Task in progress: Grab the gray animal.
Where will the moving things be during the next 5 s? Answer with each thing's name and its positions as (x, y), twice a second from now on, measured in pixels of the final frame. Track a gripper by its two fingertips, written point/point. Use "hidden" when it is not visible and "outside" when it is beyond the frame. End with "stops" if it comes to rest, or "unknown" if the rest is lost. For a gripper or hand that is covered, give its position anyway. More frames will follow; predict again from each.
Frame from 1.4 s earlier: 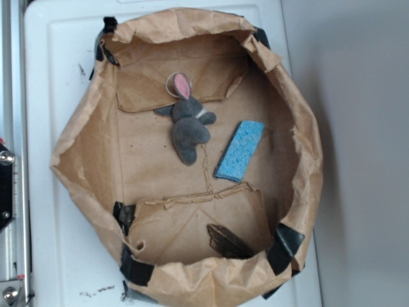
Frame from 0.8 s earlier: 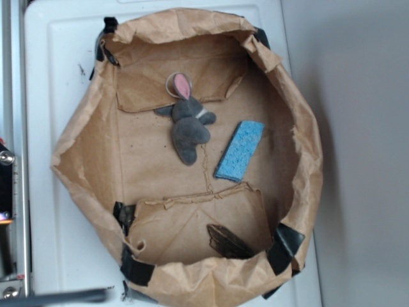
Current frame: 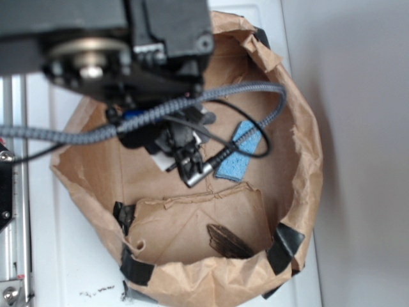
blue sponge: (240, 151) (240, 151) (240, 151) (240, 151) (240, 151) (240, 151) (239, 151) (238, 150) (235, 149) (231, 148) (228, 149)
black robot gripper: (174, 152)/(105, 109) (191, 159)/(123, 114) (216, 141)/(141, 107) (236, 123)/(163, 95) (243, 120)/(172, 93) (240, 130)/(170, 104) (230, 141)/(165, 116) (222, 140)/(162, 117) (212, 136)/(166, 118) (207, 135)/(172, 121) (208, 139)/(175, 123)

